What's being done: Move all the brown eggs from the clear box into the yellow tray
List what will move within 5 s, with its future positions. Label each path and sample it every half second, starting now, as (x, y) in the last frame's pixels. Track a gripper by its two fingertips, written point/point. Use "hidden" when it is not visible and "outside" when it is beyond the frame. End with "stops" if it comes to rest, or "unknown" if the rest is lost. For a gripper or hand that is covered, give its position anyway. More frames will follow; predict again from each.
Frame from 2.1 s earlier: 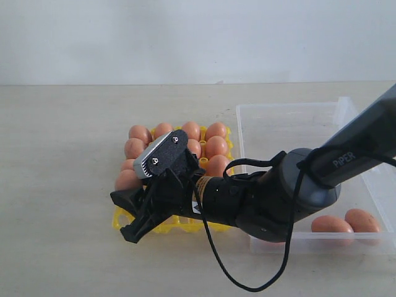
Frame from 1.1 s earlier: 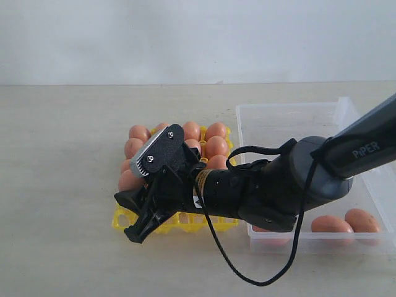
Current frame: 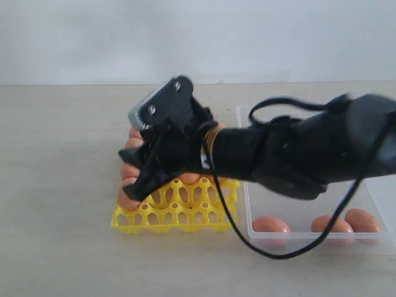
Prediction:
brown egg: (332, 230) (332, 230) (332, 230) (335, 232) (341, 237) (332, 211) (318, 137) (314, 82) hidden (143, 148) (136, 158)
brown egg: (363, 225) (363, 225) (363, 225) (366, 227) (373, 229) (358, 226) (315, 219) (274, 213) (267, 209) (262, 204) hidden
brown egg: (271, 231) (271, 231) (271, 231) (272, 233) (274, 238) stops
robot's right gripper: (126, 154)/(144, 136) (340, 195)/(341, 195) (307, 210)/(331, 195) (321, 234)/(346, 218) (323, 245)/(342, 232) (312, 221)/(332, 209) (280, 136)/(304, 131) (330, 11)/(357, 18) outside (121, 163)/(140, 144) (120, 161)/(140, 149)

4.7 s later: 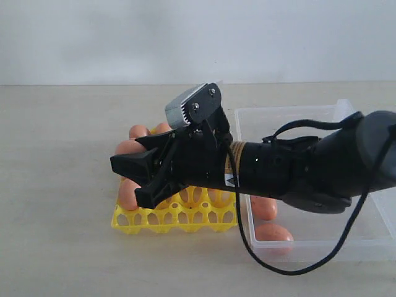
brown egg: (131, 155) (139, 160) (147, 175) (147, 170) (150, 180) (156, 189) (157, 188) (157, 189) (154, 194) (155, 198) (157, 201)
robot's right gripper: (114, 163)/(134, 147) (123, 164)/(142, 151) (138, 185)/(157, 172) (130, 180)/(149, 166) (134, 180)/(153, 168) (143, 192)/(163, 178) (144, 193)/(163, 177) (144, 193)/(163, 177) (138, 202)/(157, 184) (138, 204)/(155, 185) (136, 205)/(155, 185)

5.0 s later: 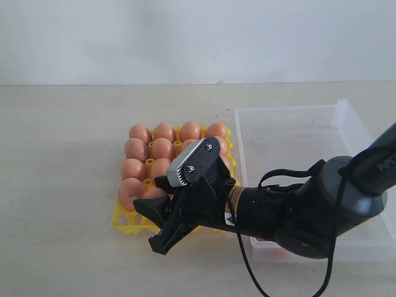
brown egg: (157, 201) (157, 201) (157, 201) (161, 203) (162, 202) (165, 184) (165, 178) (162, 171) (160, 170) (159, 178) (158, 183)
robot's right gripper: (136, 205)/(155, 185) (136, 205)/(155, 185) (137, 203)/(156, 183) (144, 212)/(162, 192) (147, 215)/(163, 195) (148, 194)/(166, 177) (152, 188)/(170, 172) (144, 176)/(163, 160) (145, 180)/(163, 163) (146, 184)/(165, 167) (143, 195)/(160, 175)

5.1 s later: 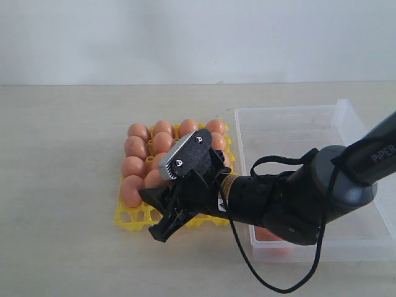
brown egg: hidden hidden (262, 204) (262, 204) (262, 204) (262, 204) (262, 204) hidden hidden (189, 66) (179, 120)
robot's right gripper: (143, 195)/(160, 176) (138, 200)/(164, 171) (186, 79)/(198, 75) (267, 143)/(267, 143) (274, 189)/(300, 185) (259, 184)/(285, 184) (256, 205)/(281, 206) (264, 193)/(284, 191) (360, 17)/(389, 23) outside (166, 140)/(184, 126)

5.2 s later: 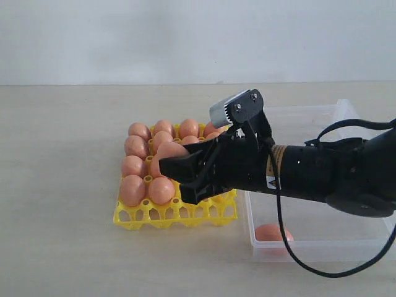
brown egg: (161, 191) (161, 191) (161, 191) (161, 191) (161, 191) (162, 190) (165, 189) (166, 188) stops
brown egg: (173, 157) (184, 171) (188, 169) (187, 171) (185, 177) (186, 178) (188, 180) (190, 180) (193, 181) stops
robot's right gripper: (163, 165)/(181, 153) (174, 179)/(192, 169) (180, 176)/(198, 166) (179, 172)/(197, 162) (176, 184)/(194, 173) (177, 185)/(195, 175) (177, 188)/(198, 176) (174, 191)/(200, 175) (177, 162)/(205, 148) (214, 80)/(232, 73) (303, 181)/(327, 168)

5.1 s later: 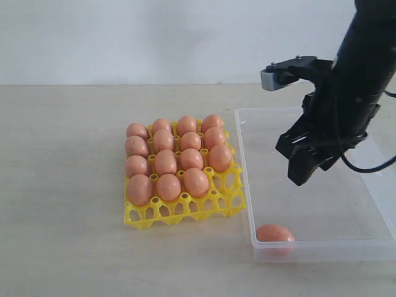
brown egg: (275, 238) (275, 238) (275, 238) (275, 238) (277, 238) (282, 238) (282, 233) (257, 129) (238, 44) (194, 21) (160, 13)
robot's right gripper: (294, 179)/(317, 166) (268, 199)/(286, 186) (261, 210)/(278, 198) (266, 228)/(282, 216) (265, 239)/(281, 226) (267, 246)/(282, 235) (270, 243)/(282, 231) (240, 128)/(259, 118) (240, 24)/(264, 25) (170, 13)/outside outside

